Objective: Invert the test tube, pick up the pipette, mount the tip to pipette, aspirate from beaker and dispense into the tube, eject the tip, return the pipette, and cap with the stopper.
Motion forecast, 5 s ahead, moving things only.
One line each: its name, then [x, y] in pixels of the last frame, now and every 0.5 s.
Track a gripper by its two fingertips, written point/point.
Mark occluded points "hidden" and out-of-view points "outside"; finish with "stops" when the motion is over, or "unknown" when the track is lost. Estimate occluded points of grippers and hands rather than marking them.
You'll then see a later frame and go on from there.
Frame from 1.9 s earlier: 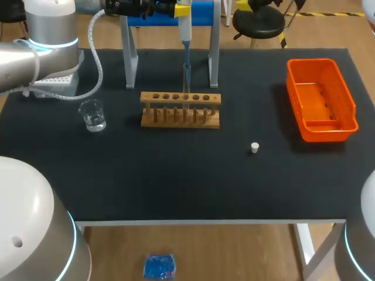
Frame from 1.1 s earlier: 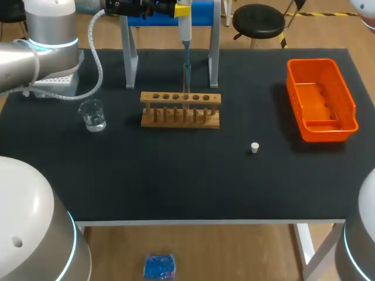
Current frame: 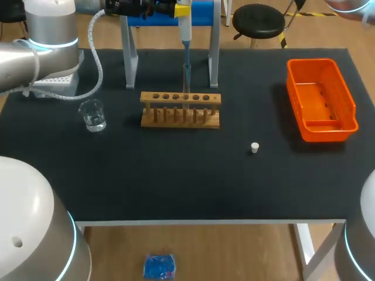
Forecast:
robot's right gripper: outside outside outside outside outside outside outside outside outside [237, 41]/[246, 22] [227, 73]/[234, 54]

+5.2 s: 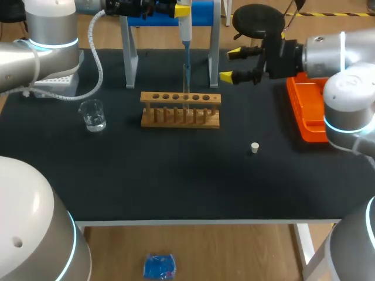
white and blue pipette with blue tip: [185, 22] [185, 22] [185, 22] [185, 22] [186, 18] [187, 13] [188, 9] [188, 6] [188, 5] [188, 3] [186, 1]
robot's left gripper: [191, 4]/[191, 8] [191, 4]/[191, 8] [191, 4]/[191, 8] [191, 4]/[191, 8] [192, 2]/[191, 7] outside outside outside outside outside outside
robot's right gripper: [219, 75]/[226, 57] [207, 82]/[214, 64] stops

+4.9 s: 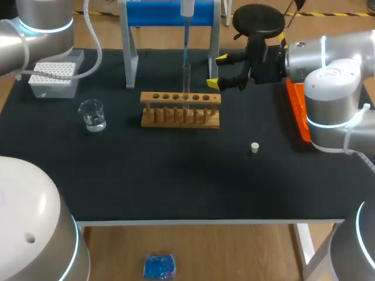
white and blue pipette with blue tip: [187, 1] [181, 1] [150, 19] [164, 51] [175, 77] [182, 81] [185, 79] stops
robot's left gripper: outside outside outside/[159, 5] [171, 43]/[171, 50] [180, 58]/[182, 65] [187, 63]/[189, 69] [190, 61]/[192, 68] stops
robot's right gripper: [206, 82]/[213, 63] [206, 82]/[213, 63] [206, 82]/[213, 63] [206, 82]/[213, 63] [206, 82]/[213, 63] [206, 82]/[213, 63] [206, 82]/[213, 63] [206, 82]/[213, 63] [220, 92]/[225, 72] [246, 112]/[242, 87] [235, 109]/[228, 85]

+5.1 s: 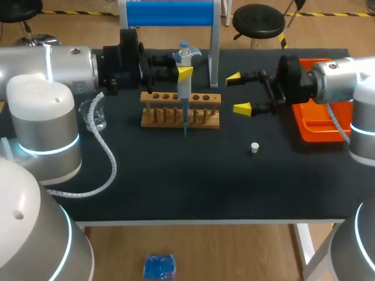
white and blue pipette with blue tip: [185, 80] [185, 80] [185, 80] [185, 80] [185, 80] [185, 80] [185, 80] [185, 80] [187, 79] [206, 75] [244, 69]
robot's left gripper: [190, 61]/[192, 68] [190, 61]/[192, 68] [190, 61]/[192, 68] [190, 61]/[192, 68] [190, 61]/[192, 68] [190, 61]/[192, 68] [190, 61]/[192, 68] [190, 62]/[193, 68] [189, 59]/[193, 70] [187, 53]/[196, 77] [187, 53]/[196, 77]
robot's right gripper: [231, 107]/[224, 84] [215, 107]/[208, 84] [200, 105]/[195, 81] [182, 101]/[178, 77] [176, 95]/[172, 72] [175, 93]/[172, 70] [173, 90]/[170, 73] [172, 85]/[171, 78] [172, 84]/[171, 77] [190, 80]/[189, 74] [233, 71]/[230, 65]

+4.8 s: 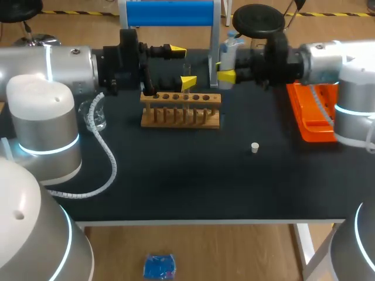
white and blue pipette with blue tip: [227, 71] [269, 66] [311, 61] [338, 58] [345, 59] stops
robot's right gripper: [214, 75]/[213, 69] [260, 63]/[258, 57] [302, 62]/[301, 56] [327, 61]/[326, 55] [334, 63]/[333, 57] stops

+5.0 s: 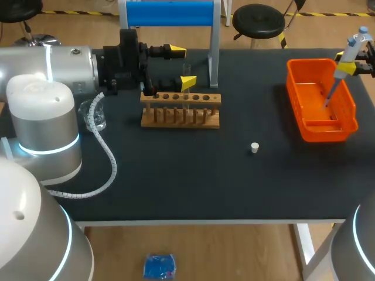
robot's left gripper: [187, 53]/[196, 77] [205, 24]/[217, 48] outside/[256, 18] outside/[284, 16] outside/[294, 18] [314, 2]/[329, 23] [333, 23]/[337, 28] [337, 25]/[337, 25] [341, 26]/[341, 26] [352, 28]/[352, 28] [358, 31]/[358, 31]

